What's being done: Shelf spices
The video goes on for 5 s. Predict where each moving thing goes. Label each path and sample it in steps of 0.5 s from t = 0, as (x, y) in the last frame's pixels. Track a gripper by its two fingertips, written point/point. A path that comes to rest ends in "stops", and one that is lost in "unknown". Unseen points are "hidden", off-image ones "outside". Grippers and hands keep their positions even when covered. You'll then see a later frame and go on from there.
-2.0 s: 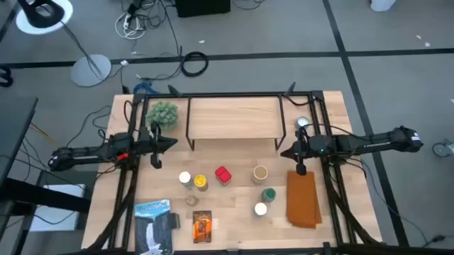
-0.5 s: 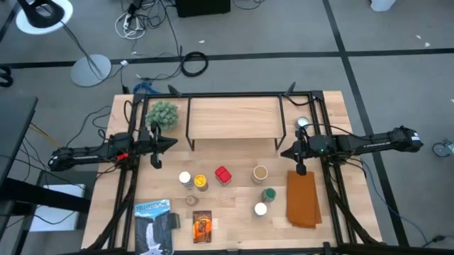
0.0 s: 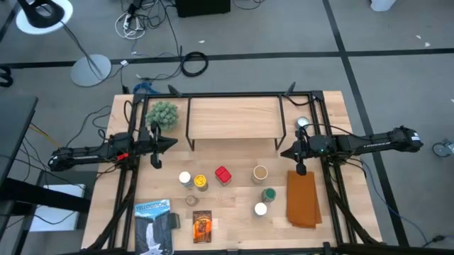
robot's left gripper: (178, 141)/(178, 141) (178, 141)/(178, 141) (178, 141)/(178, 141) (178, 141)/(178, 141) (178, 141)/(178, 141) (178, 141)/(178, 141) (176, 139)/(176, 139) (171, 133)/(171, 133) (166, 133)/(166, 133) stops

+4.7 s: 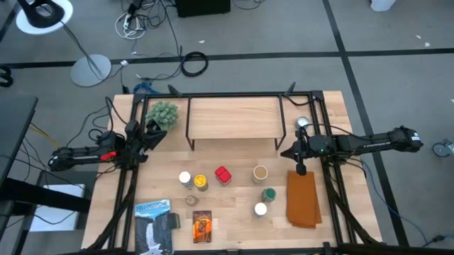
robot's left gripper: (167, 132)/(167, 134) (168, 129)/(165, 138) (168, 133)/(165, 140) (180, 144)/(180, 152) (185, 155)/(185, 164) (181, 162)/(182, 172) (182, 168)/(184, 177) (182, 170)/(184, 180) stops

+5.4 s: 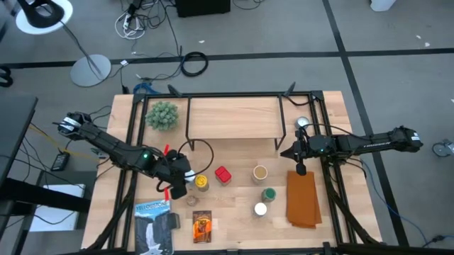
robot's left gripper: (187, 172)/(189, 182) (189, 173)/(191, 182) (189, 173)/(191, 182) (189, 173)/(191, 183) (195, 174)/(196, 184) (196, 174)/(196, 185) (196, 174)/(196, 185) (196, 174)/(196, 185) (199, 172)/(200, 183) (200, 168)/(202, 183) (199, 176)/(198, 192)

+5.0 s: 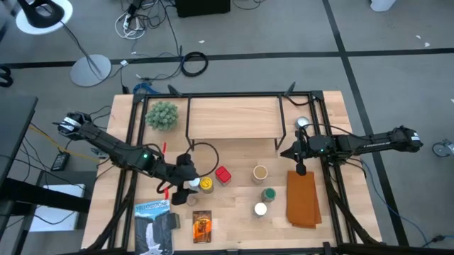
white-capped spice bottle: (194, 184) (194, 184) (194, 184) hidden hidden hidden hidden hidden hidden (198, 111) (200, 100)
robot's left gripper: (199, 176)/(198, 192) (196, 173)/(194, 189) (198, 175)/(196, 191) (201, 176)/(198, 190) (197, 175)/(195, 187) (198, 176)/(196, 187) (197, 176)/(196, 186) (201, 164)/(200, 175) (201, 131)/(201, 141) (198, 105)/(199, 114) (199, 95)/(200, 104)

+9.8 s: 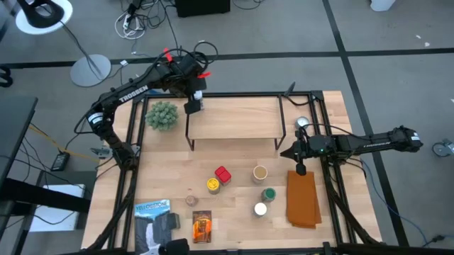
robot's left gripper: (196, 88)/(200, 105) (201, 85)/(206, 102) (206, 78)/(212, 95) (196, 52)/(208, 69) (188, 98)/(196, 118) (189, 126)/(196, 145) (190, 139)/(196, 157) (193, 147)/(195, 165) stops
robot's right gripper: (280, 155)/(280, 154) (280, 155)/(280, 154) (280, 155)/(280, 154) (280, 155)/(280, 154) (280, 155)/(280, 154) (280, 155)/(280, 154) (280, 155)/(280, 154) (280, 155)/(280, 153) (277, 153)/(276, 153) (278, 149)/(278, 148) (268, 155)/(268, 155)

